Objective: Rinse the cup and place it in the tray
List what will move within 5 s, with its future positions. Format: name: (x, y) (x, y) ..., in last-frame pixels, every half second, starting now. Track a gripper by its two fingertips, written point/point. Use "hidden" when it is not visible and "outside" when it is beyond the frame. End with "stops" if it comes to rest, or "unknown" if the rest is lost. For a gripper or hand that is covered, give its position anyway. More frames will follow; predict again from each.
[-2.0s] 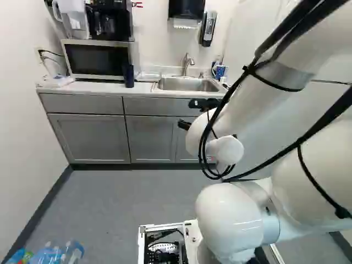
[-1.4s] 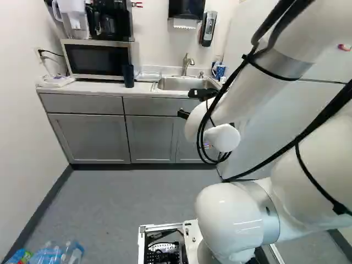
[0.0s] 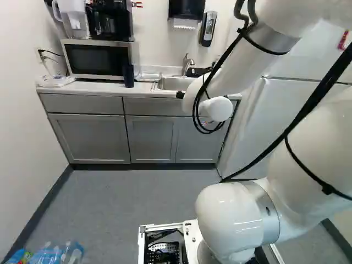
black gripper with orange tips: (178, 95)/(207, 98) (178, 90)/(207, 94) (178, 85)/(207, 89) (177, 80)/(206, 84) (177, 76)/(206, 79) (177, 72)/(206, 75) (177, 68)/(206, 71) (177, 64)/(206, 67) (178, 60)/(205, 63) (178, 55)/(205, 59) (178, 51)/(205, 54)

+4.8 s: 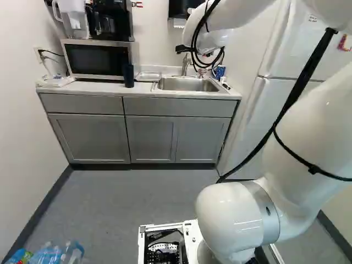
metal faucet handle: (186, 57) (186, 57) (186, 57) (186, 57) (186, 57) (187, 57) (187, 57) (187, 57) (187, 58) (192, 58) (201, 59)
black gripper with orange tips: (178, 53)/(205, 56) (178, 48)/(205, 52) (178, 45)/(205, 48) (178, 42)/(205, 45) stops

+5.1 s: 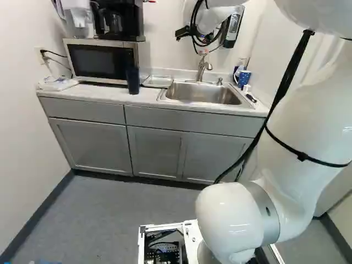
metal faucet handle: (202, 59) (211, 61) (220, 62) (226, 63) (224, 63) (222, 63) stops
black gripper with orange tips: (178, 40)/(205, 43) (178, 40)/(205, 43) (178, 40)/(205, 43) (178, 40)/(205, 43) (178, 40)/(205, 43) (178, 40)/(205, 43) (178, 40)/(205, 43) (178, 40)/(205, 43) (181, 42)/(207, 45) (186, 45)/(211, 48) (191, 50)/(217, 53)

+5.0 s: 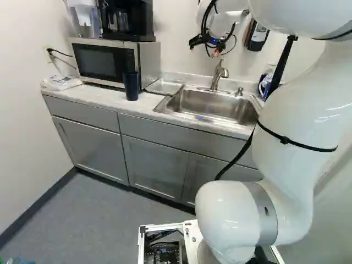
black gripper with orange tips: (191, 50)/(217, 53) (197, 54)/(223, 57) (201, 56)/(226, 59) (202, 57)/(227, 60) (201, 58)/(226, 60) (200, 60)/(225, 62) (199, 60)/(224, 63) (200, 60)/(224, 62) (199, 60)/(224, 62) (199, 58)/(223, 60) (199, 54)/(223, 57)

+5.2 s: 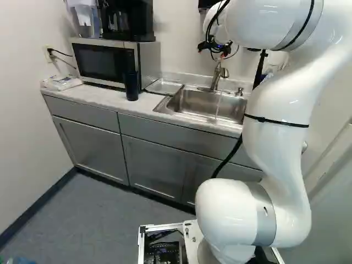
black gripper with orange tips: (200, 53)/(223, 56) (196, 53)/(219, 57) (190, 55)/(213, 58) (187, 59)/(211, 63) (186, 67)/(211, 69) (188, 75)/(214, 78) (195, 81)/(222, 85) (205, 84)/(233, 89) (205, 84)/(233, 89) (198, 81)/(225, 86) (189, 80)/(216, 84)

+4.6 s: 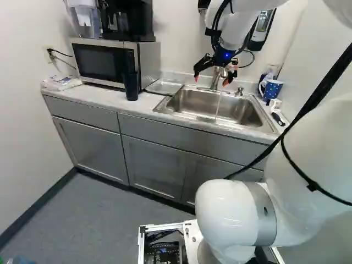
black gripper with orange tips: (196, 81)/(224, 85) (187, 80)/(214, 84) (177, 79)/(204, 82) (167, 79)/(194, 81) (157, 79)/(184, 80) (147, 79)/(174, 80) (138, 79)/(166, 79) (130, 80)/(157, 79) (125, 82)/(152, 81) (125, 87)/(151, 85) (125, 90)/(150, 88)

